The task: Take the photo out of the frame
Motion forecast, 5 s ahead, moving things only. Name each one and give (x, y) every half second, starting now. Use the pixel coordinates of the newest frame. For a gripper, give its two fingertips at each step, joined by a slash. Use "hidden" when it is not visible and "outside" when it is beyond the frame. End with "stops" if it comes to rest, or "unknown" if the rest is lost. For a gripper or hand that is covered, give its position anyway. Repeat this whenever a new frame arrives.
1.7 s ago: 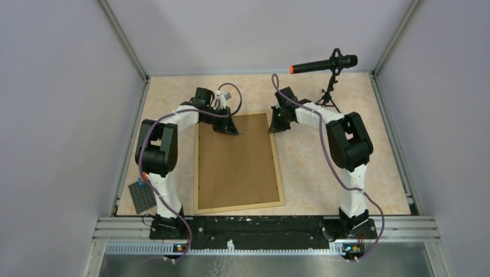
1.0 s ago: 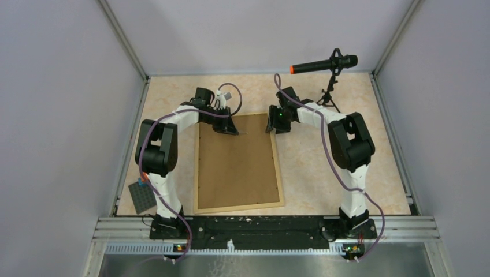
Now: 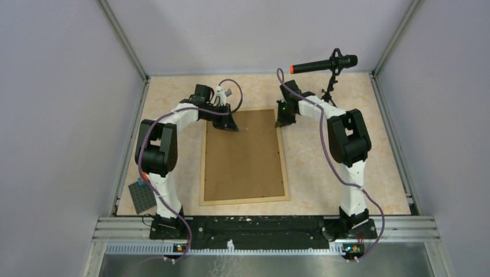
thin screwdriver: (239, 129) (240, 130) (240, 132) (241, 131) (246, 135) (259, 147) (266, 149) (268, 150) (269, 151) stops
robot's left gripper: (236, 130)/(238, 130) (238, 130)/(239, 130) (238, 132)/(239, 132) (238, 132)/(239, 132) (239, 132)/(240, 131) (255, 148)/(256, 147) (263, 150)/(264, 149) (265, 151)/(266, 151) (267, 151)/(268, 151) (268, 151)/(269, 151) (271, 149)/(272, 149)
robot's right gripper: (279, 126)/(280, 126) (278, 122)/(285, 123) (281, 125)/(285, 125) (284, 125)/(284, 125) (275, 124)/(284, 126) (280, 140)/(290, 142) (281, 145)/(288, 146) (281, 146)/(286, 148) stops

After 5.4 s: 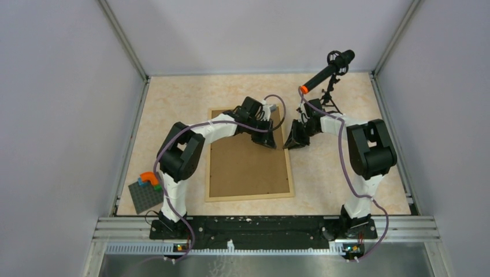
wooden picture frame: (247, 154) (247, 154) (247, 153) (247, 154) (246, 154) (246, 154) (240, 141) (236, 135) (236, 135) (236, 135) (229, 132)
thin screwdriver: (276, 147) (278, 144) (278, 140) (259, 139) (256, 140) (256, 140) (252, 139) (251, 139) (253, 140) (260, 152) (252, 150)
robot's left gripper: (275, 148)/(277, 148) (280, 145)/(282, 145) (277, 139)/(278, 140) (257, 137)/(258, 137) (254, 138)/(255, 138) (253, 138)/(254, 138) (248, 136)/(250, 136) (247, 137)/(249, 137) (250, 137)/(251, 137) (258, 151)/(259, 151) (248, 147)/(250, 146)
robot's right gripper: (284, 148)/(286, 149) (284, 148)/(286, 149) (282, 141)/(288, 143) (278, 144)/(286, 144) (281, 150)/(288, 149) (284, 149)/(285, 149) (276, 132)/(277, 132) (270, 126)/(276, 126) (271, 127)/(280, 128) (280, 155)/(286, 156) (272, 157)/(274, 159)

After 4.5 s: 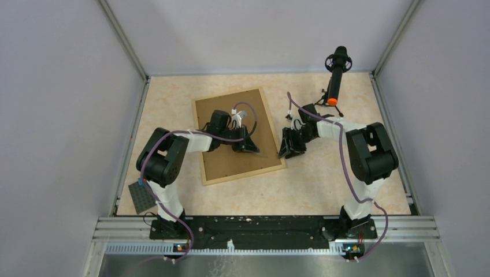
wooden picture frame: (236, 135) (229, 132) (224, 130) stops
thin screwdriver: (260, 153) (252, 150) (247, 148) (250, 148) (250, 149) (250, 149) (250, 149) (250, 147) stops
robot's left gripper: (258, 151)/(259, 151) (248, 147)/(249, 146) (244, 147)/(246, 146) (248, 148)/(249, 148) (248, 148)/(249, 147) (243, 147)/(244, 146) (246, 148)/(247, 147) (247, 147)/(248, 146) (248, 140)/(249, 140) stops
robot's right gripper: (279, 156)/(286, 157) (271, 157)/(274, 158) (266, 152)/(268, 154) (265, 152)/(267, 154) (264, 153)/(266, 154) (263, 153)/(265, 154) (263, 153)/(265, 154) (263, 153)/(265, 154) (263, 145)/(271, 143) (255, 146)/(259, 138) (255, 148)/(255, 148)

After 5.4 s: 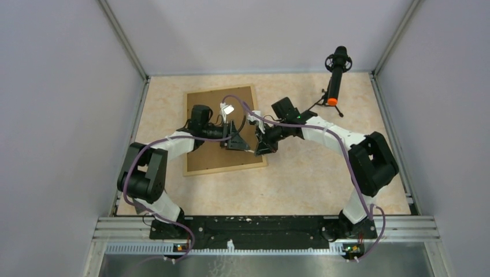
thin screwdriver: (250, 151) (250, 151) (249, 151) (248, 152) (248, 152) (249, 151) (249, 150) (252, 149) (256, 148) (259, 148) (254, 142)
robot's left gripper: (247, 149)/(250, 148) (249, 150)/(249, 150) (245, 152)/(246, 152) (244, 150)/(245, 150) (245, 150)/(246, 150) (245, 151)/(246, 150) (247, 151)/(248, 150) (251, 150)/(252, 150) (257, 148)/(258, 148) (260, 148)/(262, 149) (272, 138)/(274, 139)
robot's right gripper: (255, 154)/(255, 154) (255, 156)/(256, 152) (269, 143)/(277, 139) (266, 147)/(272, 147) (264, 151)/(268, 152) stops

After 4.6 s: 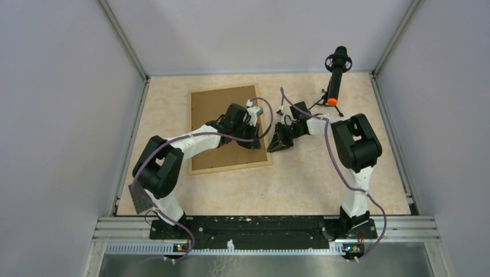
wooden picture frame: (227, 129) (226, 128) (225, 128) (225, 128) (225, 128) (225, 128) (227, 128) (230, 147) (239, 155) stops
thin screwdriver: (260, 148) (252, 140) (245, 133) (228, 132) (226, 134) (225, 135) (224, 136) (224, 138) (224, 139) (229, 134) (237, 124)
robot's left gripper: (261, 147)/(263, 148) (274, 139)/(276, 141) (261, 127)/(262, 127) (233, 123)/(234, 123) (229, 123)/(231, 123) (229, 125)/(231, 125) (228, 126)/(230, 126) (229, 128)/(230, 127) (228, 129)/(230, 129) (231, 126)/(232, 125) (240, 112)/(242, 112)
robot's right gripper: (267, 151)/(268, 152) (265, 157)/(266, 157) (267, 155)/(267, 155) (269, 136)/(280, 135) (262, 146)/(272, 143) (264, 148)/(268, 147) (271, 144)/(271, 144) (279, 140)/(280, 140) (284, 128)/(284, 128) (279, 126)/(279, 116) (266, 113)/(273, 104)

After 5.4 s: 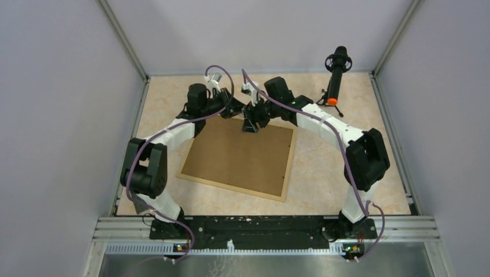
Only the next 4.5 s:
thin screwdriver: (243, 116) (246, 113) (252, 124) (257, 134) (260, 132) (262, 129) (268, 134) (275, 140) stops
robot's left gripper: (248, 108)/(249, 107) (245, 108)/(252, 106) (241, 122)/(242, 127) (254, 131)/(253, 135) (257, 133)/(256, 135) (255, 125)/(255, 126) (259, 133)/(260, 133) (268, 137)/(268, 138) (270, 138)/(270, 139) (272, 139)/(272, 140)
robot's right gripper: (243, 129)/(250, 122) (252, 128)/(252, 128) (264, 145)/(264, 145) (265, 149)/(265, 149) (265, 150)/(264, 147) (286, 127)/(298, 119) (289, 143)/(305, 142) (295, 146)/(309, 148) (296, 144)/(301, 146) (293, 148)/(298, 150)

